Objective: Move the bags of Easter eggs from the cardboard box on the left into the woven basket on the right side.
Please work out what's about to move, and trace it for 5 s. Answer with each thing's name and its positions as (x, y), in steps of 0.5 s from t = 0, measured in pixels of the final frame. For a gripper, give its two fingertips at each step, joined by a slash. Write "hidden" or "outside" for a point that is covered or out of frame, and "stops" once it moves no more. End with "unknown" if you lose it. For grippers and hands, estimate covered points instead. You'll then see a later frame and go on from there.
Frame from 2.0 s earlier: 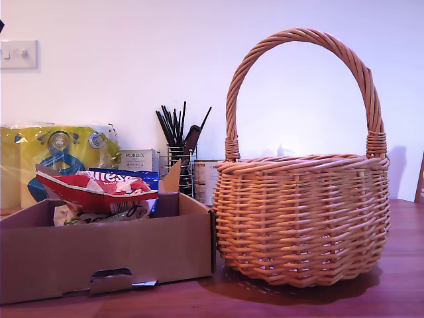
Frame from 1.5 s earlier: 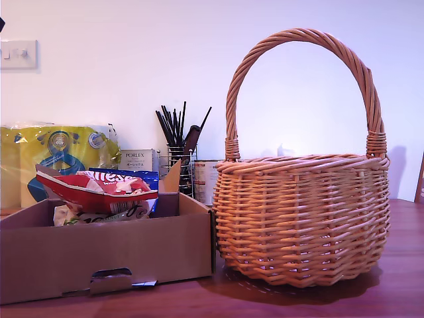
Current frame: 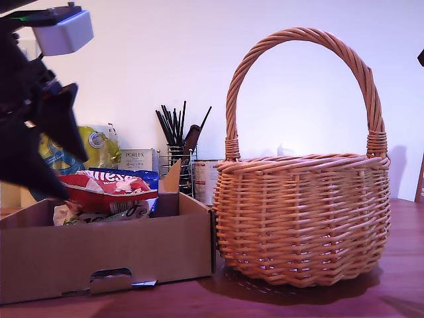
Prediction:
red Maltesers bag: (99, 193) (101, 194) (107, 173) (114, 152) (146, 126) (240, 72) (277, 123) hidden hidden hidden hidden
left gripper: (68, 197)/(86, 160) (94, 221)/(107, 182) (107, 179)/(114, 151) (120, 137)/(121, 121) (155, 85)/(152, 78) (241, 20)/(238, 13) (291, 81)/(288, 76) (301, 84)/(297, 76) (310, 86)/(306, 77) (266, 75)/(263, 66) (141, 44)/(143, 40)

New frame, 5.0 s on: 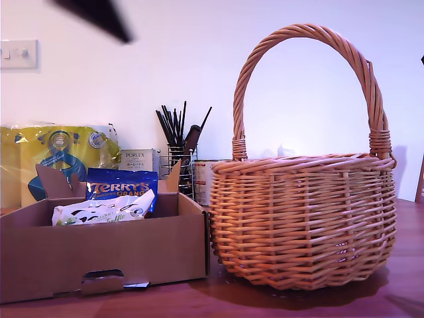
white Galaxy mini eggs bag: (103, 220) (103, 220) (103, 220) (104, 220) (117, 216) (145, 201) (153, 174) (168, 143) (241, 85) (296, 133) (288, 147)
left gripper: (129, 41)/(131, 38) (67, 135)/(73, 130) (50, 199)/(96, 188) (44, 231)/(106, 226) (69, 225)/(128, 224) (123, 202)/(129, 201) (137, 160)/(142, 158) (156, 113)/(160, 110) (228, 44)/(232, 42) (278, 99)/(282, 96) (258, 104)/(262, 99)

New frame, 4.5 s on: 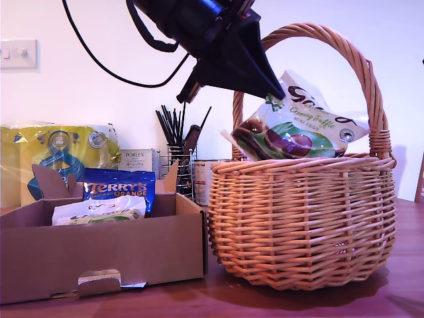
white Galaxy mini eggs bag: (297, 131) (288, 146) (280, 160) (275, 169) stops
white Galaxy mini eggs bag: (99, 224) (99, 224) (99, 224) (99, 224) (99, 224) (99, 224) (99, 224) (101, 227) (97, 230) (94, 221) (120, 159)
left gripper: (280, 99)/(284, 95) (260, 103)/(264, 98) (239, 108)/(244, 102) (192, 113)/(198, 107) (105, 119)/(110, 115) (108, 166)/(110, 155) (116, 213)/(114, 186) (106, 244)/(114, 228) (100, 241)/(107, 231) (99, 226)/(103, 221) (132, 156)/(135, 149)

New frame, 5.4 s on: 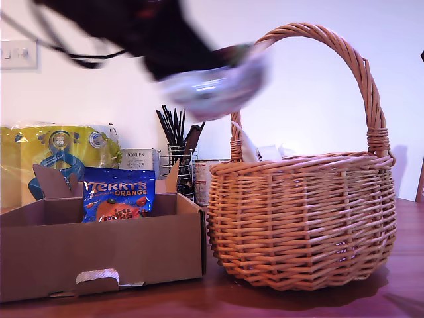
white Galaxy mini eggs bag: (215, 83) (278, 114) (298, 158) (301, 167) stops
blue Terry's mini eggs bag: (118, 208) (118, 208) (118, 208) (118, 208) (118, 208) (118, 208) (118, 208) (118, 208) (118, 207) (118, 205) (124, 200)
left gripper: (224, 68)/(227, 64) (286, 109)/(290, 105) (315, 130)/(319, 125) (282, 75)/(288, 67) (205, 64)/(209, 58) (117, 111)/(120, 107) (111, 134)/(114, 130) (124, 146)/(127, 143) (120, 166)/(114, 164) (120, 184)/(102, 183) (139, 190)/(120, 187)

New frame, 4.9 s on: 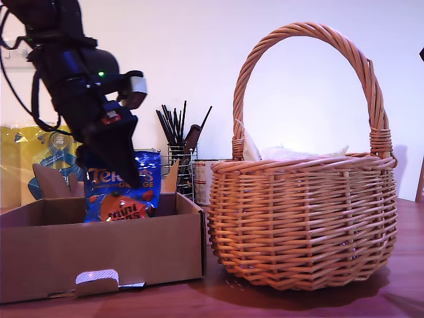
blue Terry's mini eggs bag: (123, 200) (128, 201) (139, 213) (143, 185) (142, 131) (197, 68) (229, 89) (219, 74) (236, 92) (254, 109) (285, 115)
left gripper: (138, 187)/(118, 185) (144, 201)/(129, 195) (148, 223)/(140, 217) (149, 200)/(144, 194) (149, 146)/(144, 142) (202, 70)/(198, 68) (231, 92)/(227, 91) (224, 78)/(219, 79) (241, 95)/(235, 97) (258, 112)/(252, 114) (287, 114)/(282, 117)

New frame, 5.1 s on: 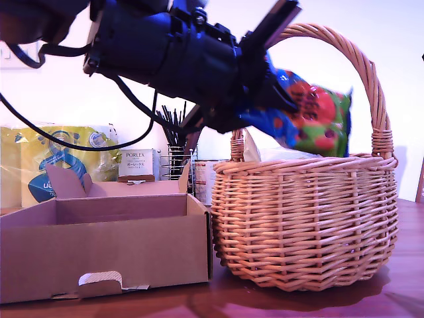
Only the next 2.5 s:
blue Terry's mini eggs bag: (295, 113) (298, 136) (296, 137) stops
left gripper: (297, 110)/(291, 113) (308, 87)/(258, 114) (218, 64)/(208, 71) (80, 64)/(76, 68) outside outside

